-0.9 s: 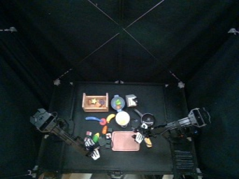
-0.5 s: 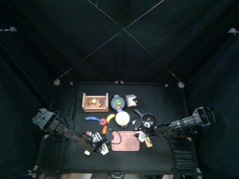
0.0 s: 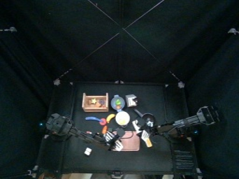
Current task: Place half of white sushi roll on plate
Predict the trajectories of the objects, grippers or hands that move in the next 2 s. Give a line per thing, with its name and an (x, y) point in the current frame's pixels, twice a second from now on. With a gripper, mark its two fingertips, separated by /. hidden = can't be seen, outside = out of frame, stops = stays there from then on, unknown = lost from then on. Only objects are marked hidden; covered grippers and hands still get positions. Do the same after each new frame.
robot's left gripper: (115, 136)/(120, 142) (120, 134)/(127, 138) (122, 140)/(129, 143) (122, 141)/(129, 144) (122, 138)/(129, 142)
robot's right gripper: (136, 135)/(139, 129) (140, 135)/(143, 129) (144, 133)/(147, 127) stops

